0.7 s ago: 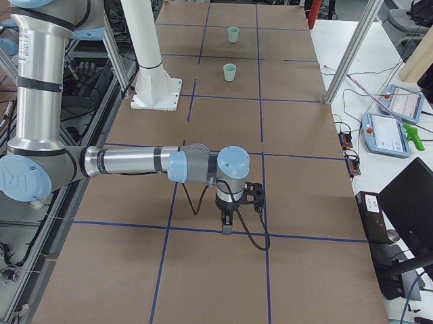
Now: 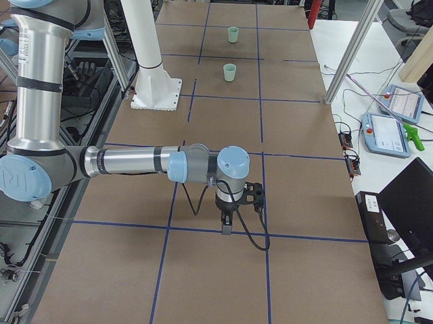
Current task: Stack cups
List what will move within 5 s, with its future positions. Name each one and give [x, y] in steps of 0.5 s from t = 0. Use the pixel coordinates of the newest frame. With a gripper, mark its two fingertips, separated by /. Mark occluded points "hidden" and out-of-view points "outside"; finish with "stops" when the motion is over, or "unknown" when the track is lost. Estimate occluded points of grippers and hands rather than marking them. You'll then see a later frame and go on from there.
light green cup: [233, 34] [233, 34] [233, 34] [233, 34] [233, 34] [234, 33] [238, 31] [240, 37] [239, 50] [235, 57] [232, 63]
right gripper: outside outside [242, 16]/[242, 13] [239, 22]/[239, 19] [236, 28]/[236, 25] [235, 30]/[235, 27] [238, 26]/[238, 25] [239, 32]/[239, 31] [237, 45]/[237, 43] [233, 51]/[233, 50] [233, 54]/[233, 51]

